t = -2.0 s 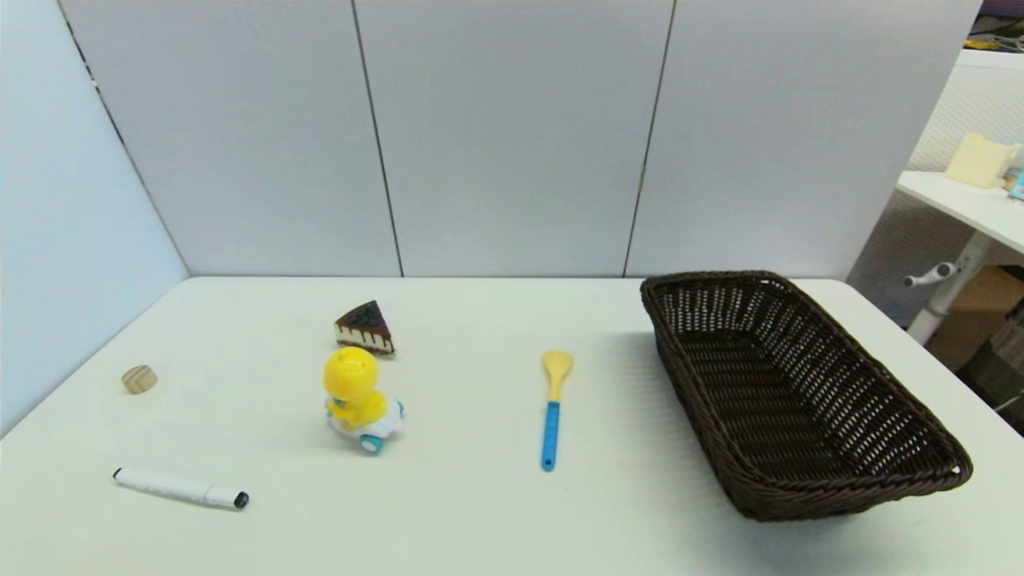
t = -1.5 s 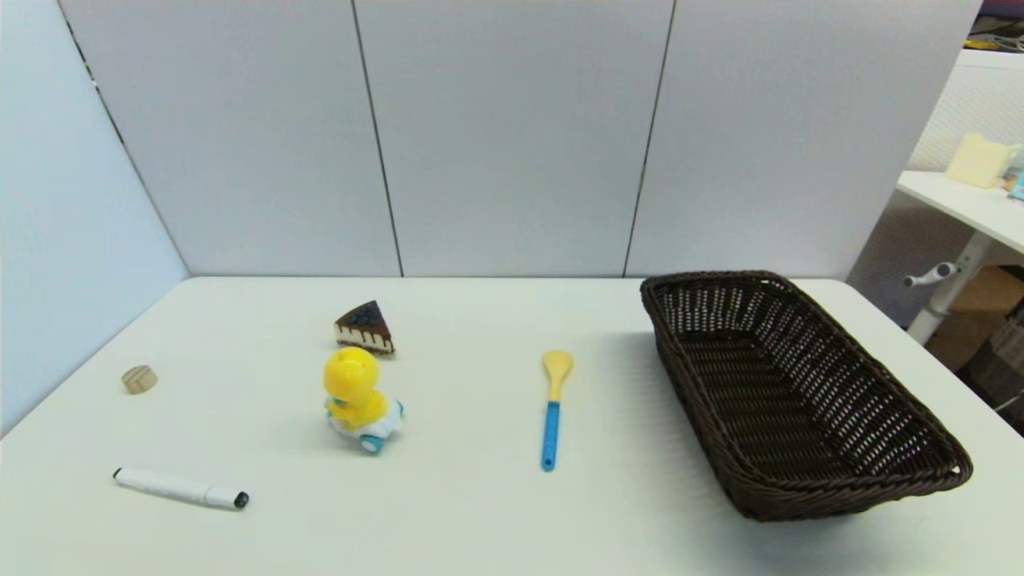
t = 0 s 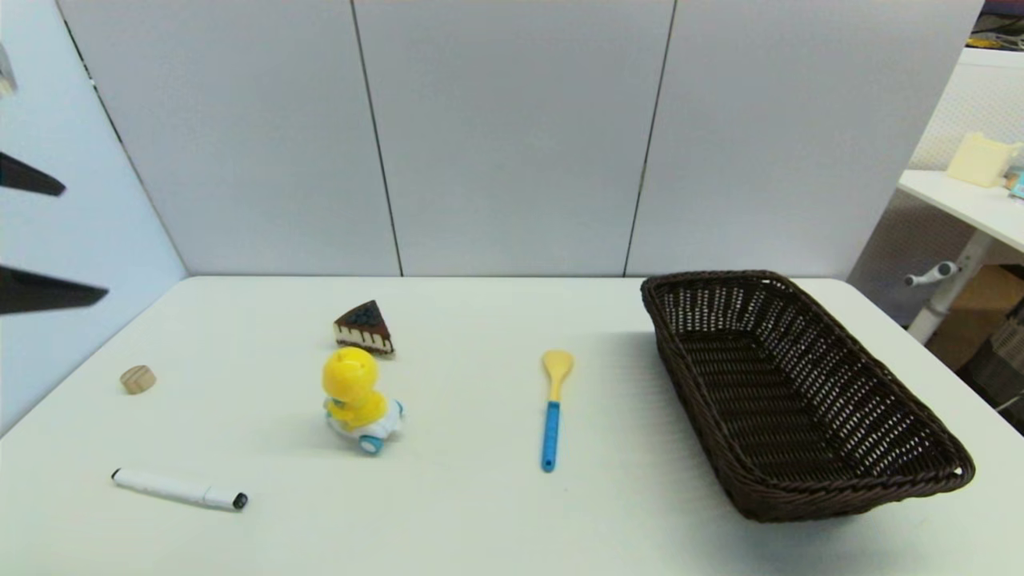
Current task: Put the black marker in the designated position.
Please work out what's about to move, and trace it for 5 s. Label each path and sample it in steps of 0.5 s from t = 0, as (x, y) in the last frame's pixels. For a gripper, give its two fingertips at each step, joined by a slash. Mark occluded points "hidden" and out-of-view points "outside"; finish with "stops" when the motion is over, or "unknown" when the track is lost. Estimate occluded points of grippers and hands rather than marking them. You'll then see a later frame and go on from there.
robot's left gripper: (55, 198)/(92, 298) (142, 416)/(31, 525) (185, 474)/outside (206, 472)/(122, 569) (223, 456)/(147, 545) (218, 457)/(141, 540) (216, 458)/(139, 540) (221, 458)/(147, 539) (204, 458)/(128, 545) (186, 438)/(104, 530) (211, 444)/(133, 533)

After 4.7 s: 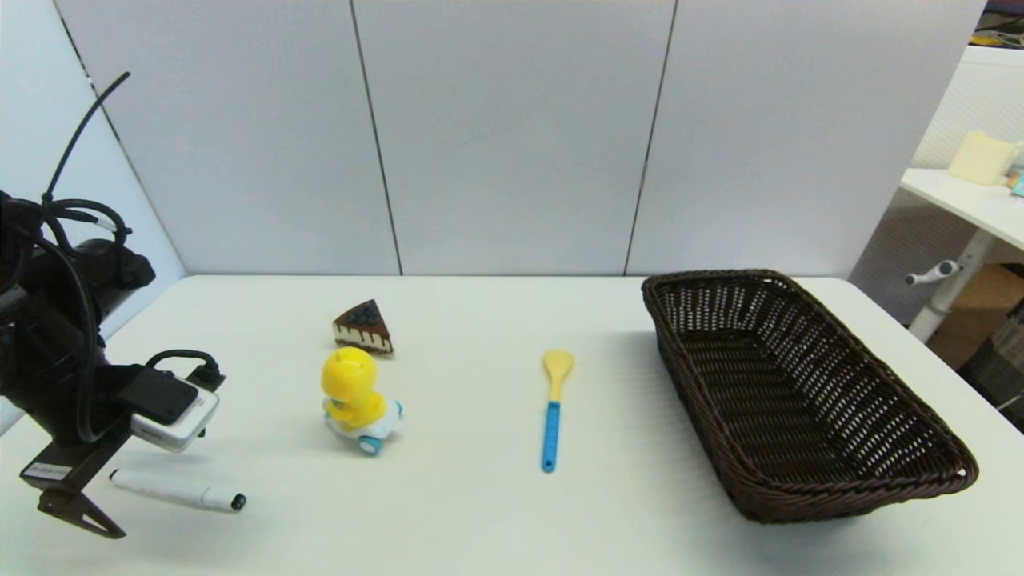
white marker with black cap end: (181, 490) (181, 490) (181, 490) (181, 490) (181, 490) (181, 490) (181, 490) (181, 490) (174, 497) (161, 483) (67, 454)
robot's left gripper: (193, 437)/(113, 529) (215, 449)/(137, 536) (226, 453)/(154, 539) (225, 454)/(153, 542) (217, 444)/(143, 536) (219, 454)/(145, 545) (221, 457)/(147, 548) (214, 469)/(156, 539) (192, 502)/(185, 510) (187, 492)/(180, 500) (85, 457)/(82, 467)

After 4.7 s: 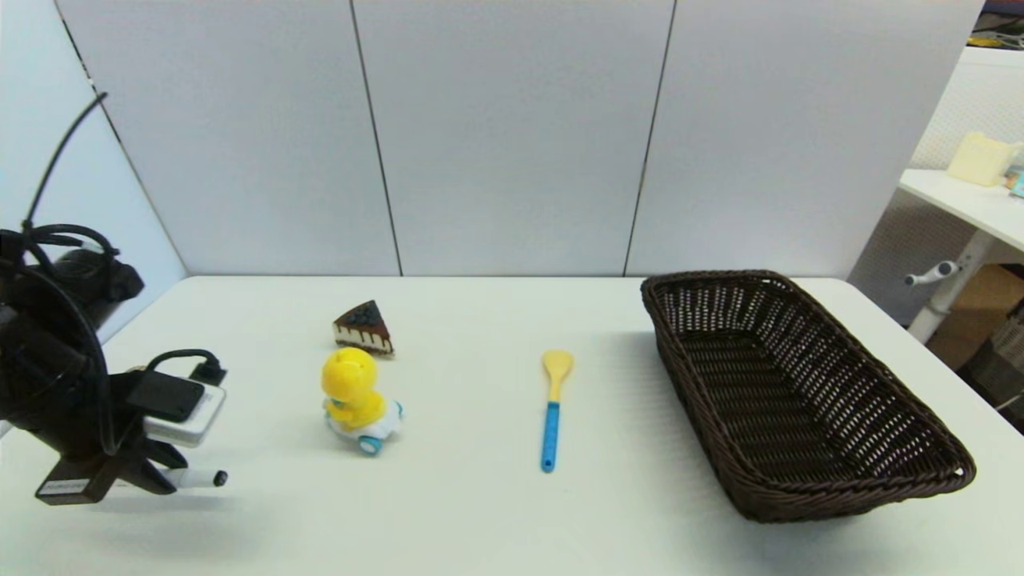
white marker with black cap end: (157, 478) (29, 445) (5, 445) (37, 433) (70, 421) (93, 412) (98, 411) (111, 408) (128, 403) stops
robot's left gripper: (171, 476)/(165, 485) (26, 445)/(24, 455) (16, 447)/(10, 456) (92, 456)/(83, 465) (112, 419)/(105, 427) (105, 415)/(98, 422) (109, 417)/(102, 424) (111, 417)/(105, 424) (129, 404)/(90, 445) (109, 346)/(71, 416) (117, 261)/(136, 338)

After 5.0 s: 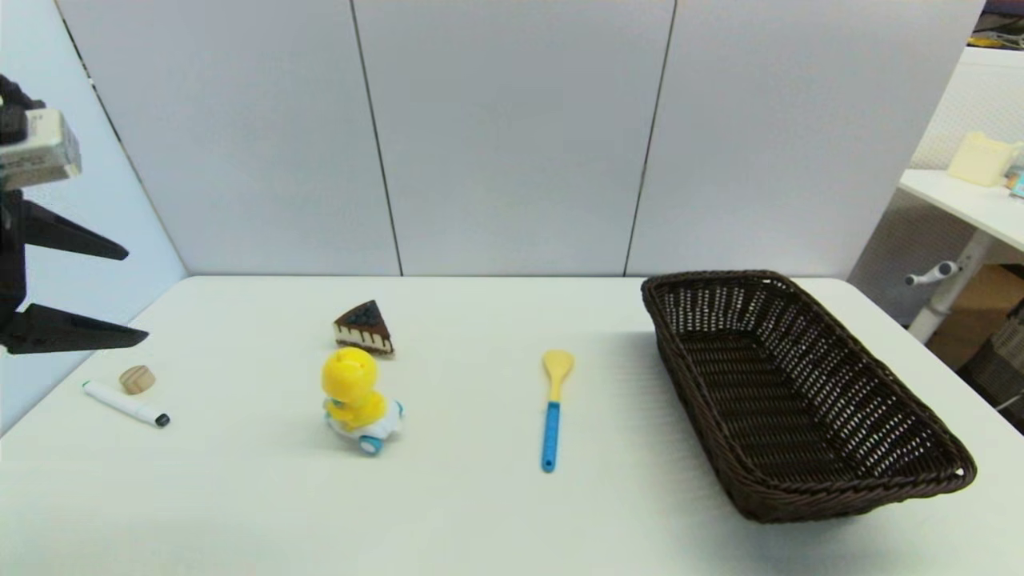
robot's left gripper: (117, 261)/(136, 338) (43, 209)/(148, 267) outside/(19, 434) outside outside outside stops

